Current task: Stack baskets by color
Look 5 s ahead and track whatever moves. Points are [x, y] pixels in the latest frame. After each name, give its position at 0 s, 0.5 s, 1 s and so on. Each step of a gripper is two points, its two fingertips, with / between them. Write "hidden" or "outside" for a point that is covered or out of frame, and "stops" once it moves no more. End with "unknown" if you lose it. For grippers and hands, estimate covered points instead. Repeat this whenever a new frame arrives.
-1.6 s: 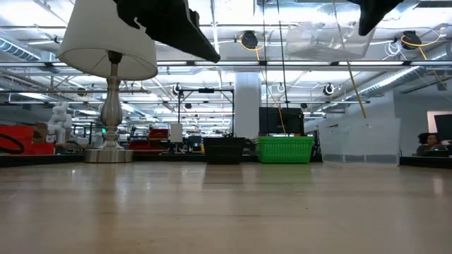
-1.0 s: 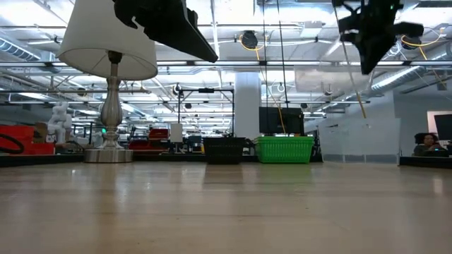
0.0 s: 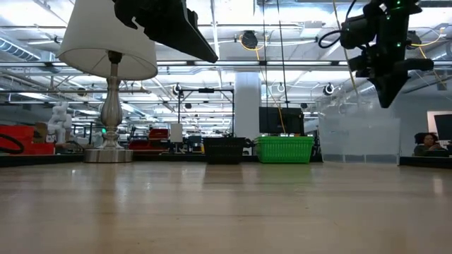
clear plastic basket: [356, 119] [357, 125] [358, 131] [359, 135] stops
left gripper: [215, 60]/[213, 59] [215, 58]/[213, 56] [214, 56]/[212, 54] [205, 41]/[203, 39] [189, 27]/[187, 26] [172, 41]/[170, 40] [159, 68]/[157, 67] [158, 66]/[156, 66] [143, 72]/[141, 71] [132, 72]/[130, 71] [130, 67]/[128, 67]
right gripper: [386, 107]/[381, 106] [379, 102]/[375, 101] [373, 97]/[368, 96] [346, 74]/[343, 73] [315, 48]/[316, 49] [315, 63]/[317, 64] [333, 92]/[334, 93] [344, 77]/[345, 78] [347, 69]/[349, 70] [352, 61]/[353, 62] [356, 54]/[358, 56]

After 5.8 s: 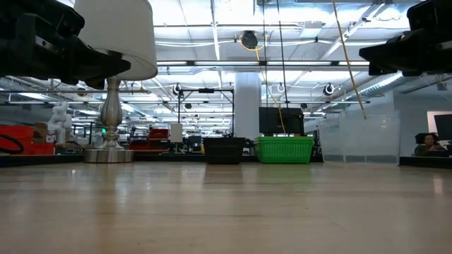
left gripper: [130, 66]/[128, 66] [120, 47]/[118, 47] [112, 41]/[109, 41] [107, 54]/[105, 54] [103, 54]/[101, 54] stops

